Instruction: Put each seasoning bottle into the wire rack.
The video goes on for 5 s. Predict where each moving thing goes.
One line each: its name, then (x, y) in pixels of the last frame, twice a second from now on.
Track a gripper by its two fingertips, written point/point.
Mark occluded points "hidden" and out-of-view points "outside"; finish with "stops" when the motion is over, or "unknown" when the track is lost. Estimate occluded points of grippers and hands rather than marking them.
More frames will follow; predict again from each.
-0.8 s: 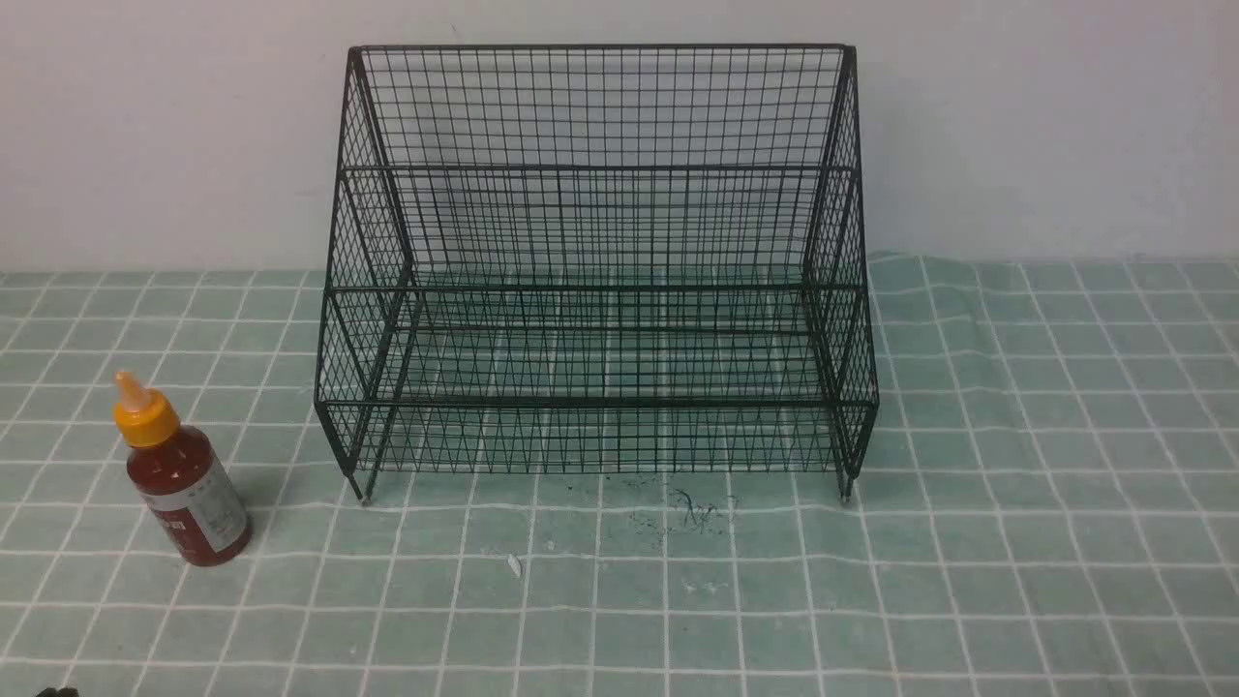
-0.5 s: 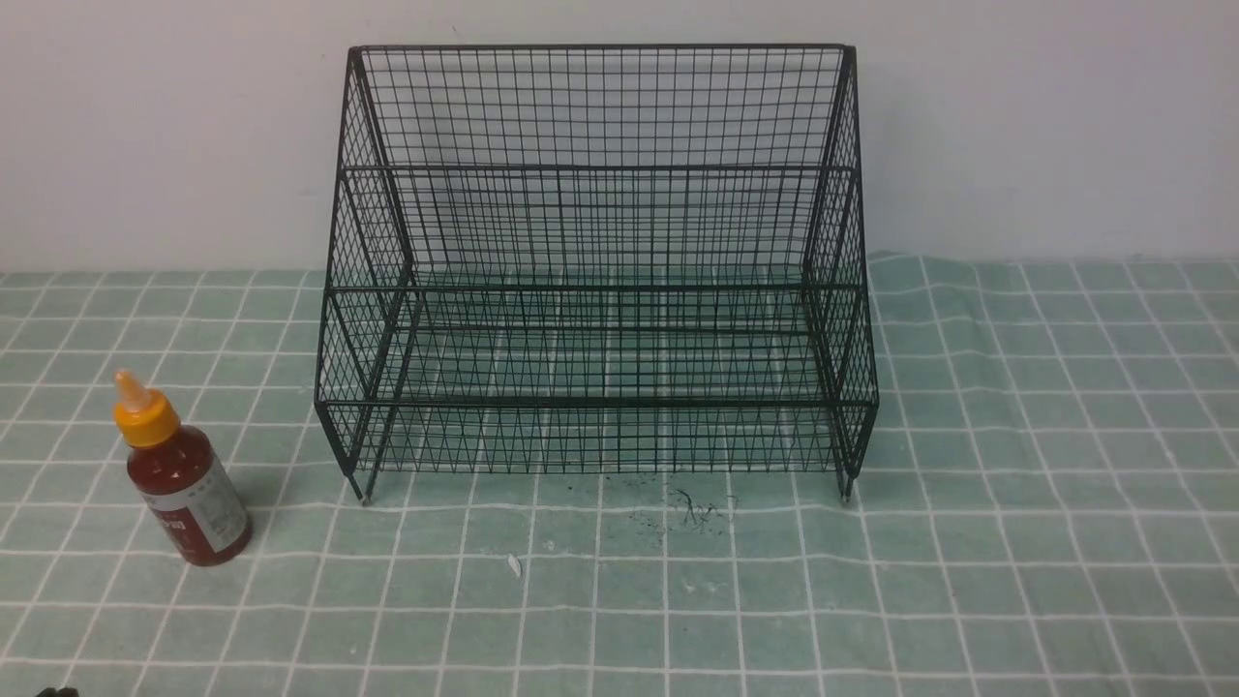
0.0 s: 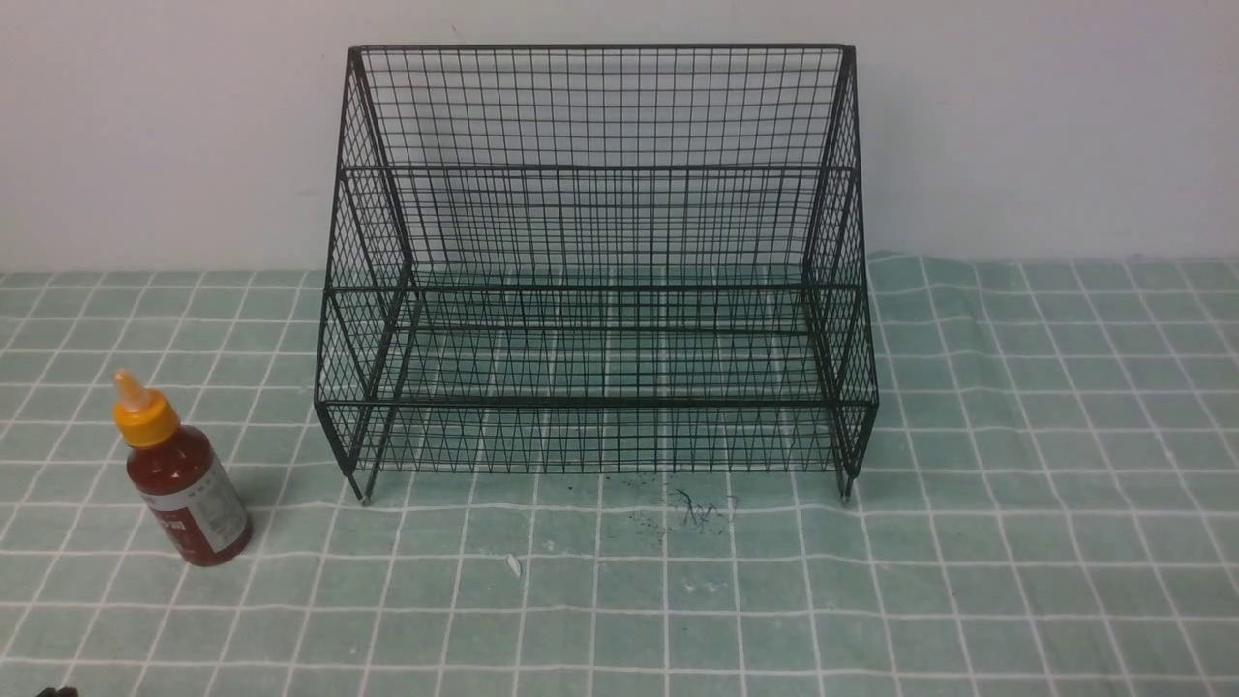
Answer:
red sauce bottle with orange cap: (184, 484) (184, 484) (184, 484) (184, 484) (185, 484) (185, 484) (178, 447) (139, 263) (265, 290) (391, 316) (412, 364)
robot's left gripper: outside outside outside (77, 347)/(77, 347) (88, 304)/(166, 312) (119, 408)/(221, 418) (140, 427)/(189, 432) (53, 194)/(115, 195) (247, 143)/(302, 140) (370, 245)/(417, 250) (381, 282)/(425, 289)

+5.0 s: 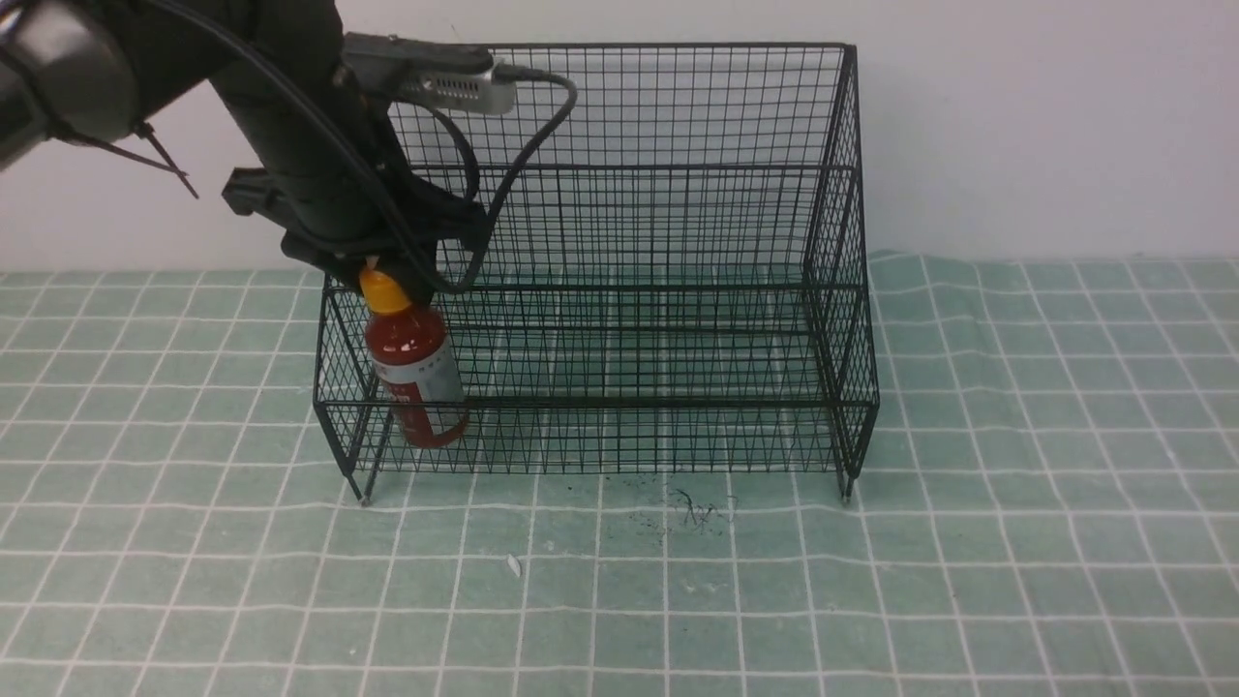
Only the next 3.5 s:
robot's left gripper: (381, 282)/(425, 289) (359, 199)/(436, 211) (90, 51)/(90, 51) (15, 409)/(15, 409) outside outside stops

